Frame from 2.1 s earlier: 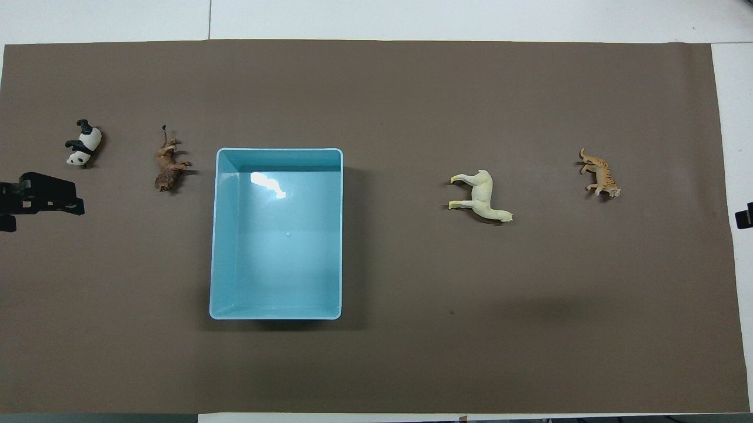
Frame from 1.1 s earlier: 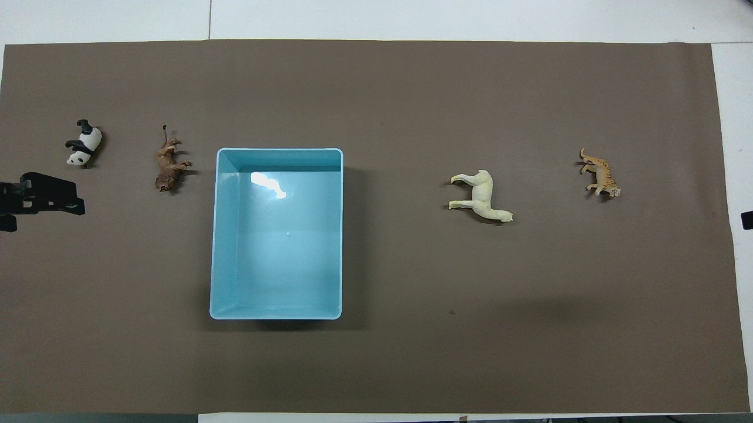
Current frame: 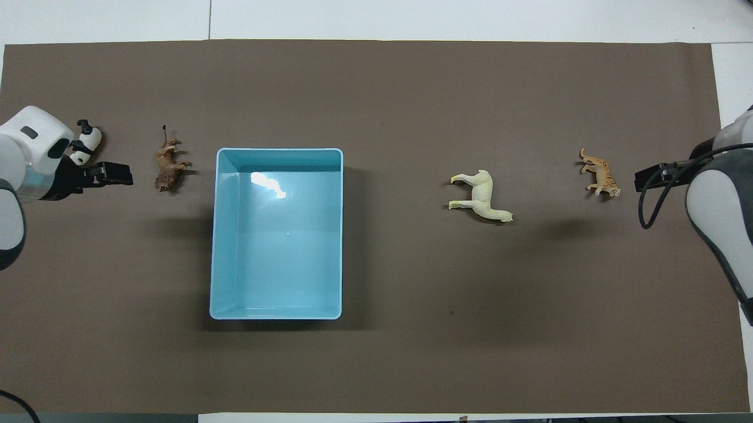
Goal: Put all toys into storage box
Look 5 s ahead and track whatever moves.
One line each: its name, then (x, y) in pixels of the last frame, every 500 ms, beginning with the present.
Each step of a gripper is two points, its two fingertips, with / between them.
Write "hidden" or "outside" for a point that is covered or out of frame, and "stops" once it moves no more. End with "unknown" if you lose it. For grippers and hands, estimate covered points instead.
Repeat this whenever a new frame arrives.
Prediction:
orange toy tiger: (601, 175) (601, 175) (601, 175) (601, 175) (604, 173) (599, 160) (578, 135) (566, 121) hidden (289, 175) hidden
robot's left gripper: (132, 178)/(87, 186) (149, 164)/(108, 179) (143, 141)/(106, 164) (163, 140)/(130, 167) (172, 150)/(130, 167) (173, 150)/(130, 162) (182, 147)/(139, 156) (191, 151)/(150, 161) (194, 160)/(154, 170) (184, 163)/(157, 169) (179, 152)/(151, 159)
robot's right gripper: (681, 179)/(630, 185) (639, 172)/(598, 188) (625, 177)/(586, 191) (622, 177)/(584, 190) (619, 182)/(593, 190) (619, 182)/(594, 188) (600, 157)/(571, 161) (502, 159)/(467, 156) (359, 186)/(325, 172) (278, 220)/(252, 201) (289, 235)/(258, 204)

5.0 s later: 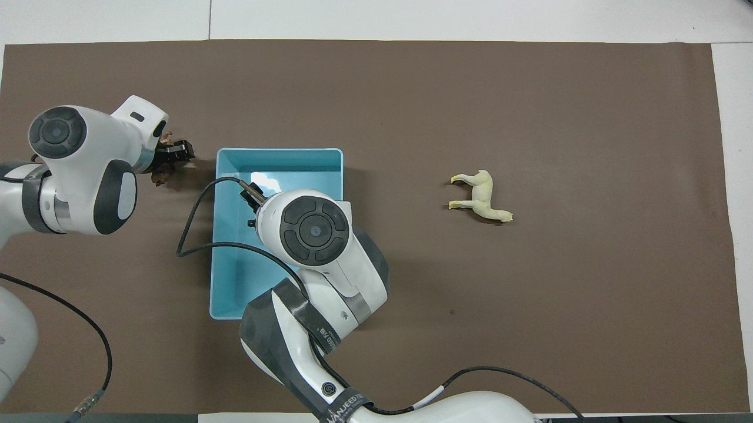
toy panda: hidden hidden (84, 143) (84, 143) hidden (84, 143) (84, 143) (83, 143) (68, 137) (85, 130) (198, 168)
brown toy lion: (165, 160) (178, 159) (288, 226) (297, 238) (284, 269) stops
orange toy tiger: hidden (292, 216) (292, 216) (287, 211) (284, 200) stops
robot's left gripper: (177, 149)/(149, 156) (190, 148)/(157, 157) (306, 201)/(270, 213) (258, 183)/(207, 198) (71, 150)/(18, 159) (83, 131)/(39, 129) (97, 133)/(54, 127) (103, 140)/(76, 136) (84, 129)/(66, 127) (109, 115)/(88, 118) (245, 158)/(223, 164)
robot's right gripper: (292, 237)/(259, 204) (382, 211)/(340, 181) (503, 188)/(456, 180) (519, 200)/(476, 198) (512, 205)/(471, 204) (511, 202)/(470, 201) (511, 197)/(470, 195) (511, 193)/(470, 184) (512, 194)/(473, 185) (500, 190)/(479, 184) (501, 190)/(480, 185)

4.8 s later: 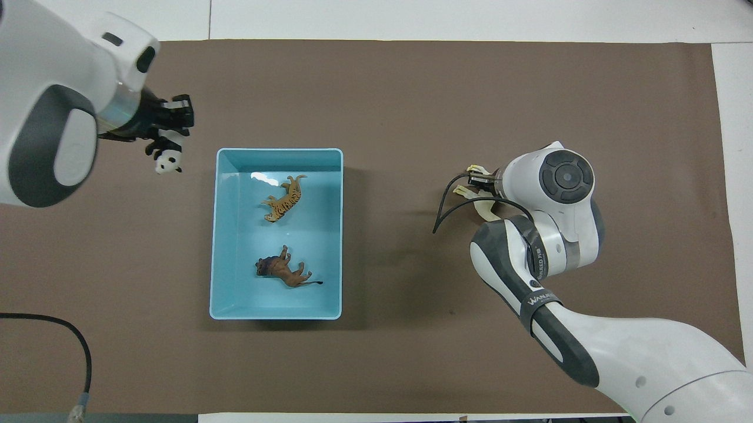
toy panda: (167, 149) (234, 189) (277, 229) (270, 240) stops
cream toy horse: (485, 194) (491, 187) (499, 178) (377, 175) (273, 175) (251, 195) (257, 195) stops
orange toy tiger: (284, 200) (284, 200) (277, 197) (277, 197) (274, 200) hidden (267, 214) stops
robot's left gripper: (182, 130)/(160, 136) (266, 182)/(241, 188) (264, 182)/(214, 195) (146, 149)/(93, 159) (91, 173)/(29, 181) (99, 184)/(35, 192) (94, 179)/(29, 188) (99, 174)/(35, 181) (94, 170)/(30, 179) (99, 174)/(35, 183) (100, 175)/(36, 183)
robot's right gripper: (500, 190)/(479, 185) (511, 181)/(489, 175) (520, 173)/(496, 167) (423, 181)/(400, 165) (286, 183)/(273, 157) (265, 205)/(254, 168) (323, 201)/(303, 156) (468, 165)/(422, 140) (584, 130)/(530, 131) (675, 123)/(619, 131) (714, 140)/(655, 145)

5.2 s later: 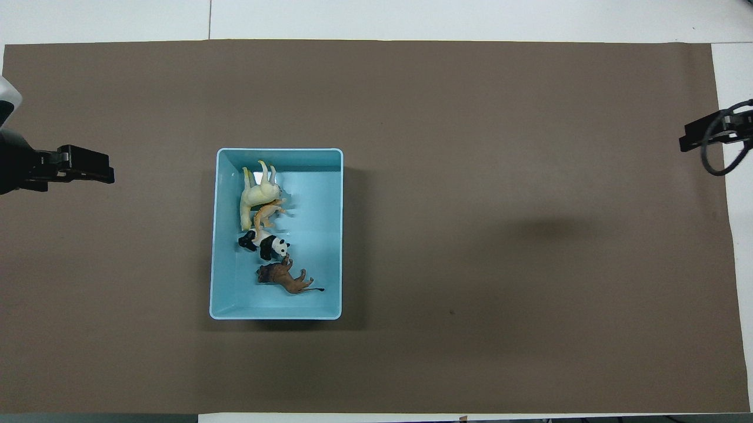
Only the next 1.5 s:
robot's right gripper: (745, 142)/(684, 145) outside outside/(725, 194) outside/(743, 206)

